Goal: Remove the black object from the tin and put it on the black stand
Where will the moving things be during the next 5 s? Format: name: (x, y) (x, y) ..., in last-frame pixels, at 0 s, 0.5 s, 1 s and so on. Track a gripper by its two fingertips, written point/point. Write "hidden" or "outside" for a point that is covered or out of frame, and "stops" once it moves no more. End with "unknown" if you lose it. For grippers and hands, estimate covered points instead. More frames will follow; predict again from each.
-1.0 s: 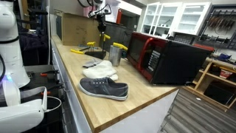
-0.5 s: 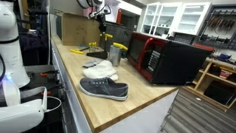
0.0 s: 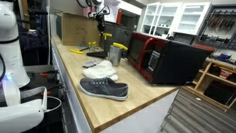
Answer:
gripper: (102, 36)/(102, 36) (101, 35)/(101, 35) (103, 37)/(103, 37) (101, 35)/(101, 35) (97, 33)/(97, 33) (95, 34)/(95, 34) (98, 37)/(98, 37) (101, 38)/(101, 38) (102, 38)/(102, 38) (101, 37)/(101, 37) (99, 35)/(99, 34)

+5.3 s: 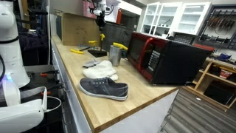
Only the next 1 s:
gripper: (101, 30)/(101, 30) (104, 21)/(103, 21) (102, 13)/(97, 13)

